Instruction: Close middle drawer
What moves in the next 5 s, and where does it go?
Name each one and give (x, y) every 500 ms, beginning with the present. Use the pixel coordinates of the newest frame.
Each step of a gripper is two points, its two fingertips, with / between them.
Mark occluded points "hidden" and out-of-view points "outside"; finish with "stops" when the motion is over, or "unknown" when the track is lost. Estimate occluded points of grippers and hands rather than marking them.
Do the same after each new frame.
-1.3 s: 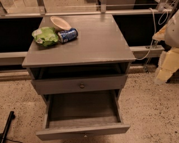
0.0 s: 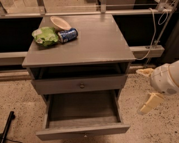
robot gripper: (137, 71)/(140, 113) (124, 81)/(124, 120) (114, 87)/(113, 124) (107, 94)/(106, 127) (102, 106)/(104, 134) (102, 122)/(103, 132) (102, 132)/(102, 135) (101, 136)/(101, 138) (101, 136)/(101, 138) (99, 135)/(99, 136) (98, 132)/(98, 134)

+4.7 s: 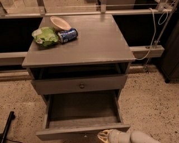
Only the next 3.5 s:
gray wooden drawer with knob: (83, 115) (83, 112) (83, 107) (82, 103) (82, 100) (82, 96) (82, 94) (82, 93)
robot gripper: (98, 134)/(98, 136) (98, 131)/(98, 132) (97, 125)/(97, 126) (95, 118)/(95, 120) (94, 114)/(94, 115) (93, 109)/(93, 110) (93, 106)/(93, 107) (94, 104)/(94, 105)

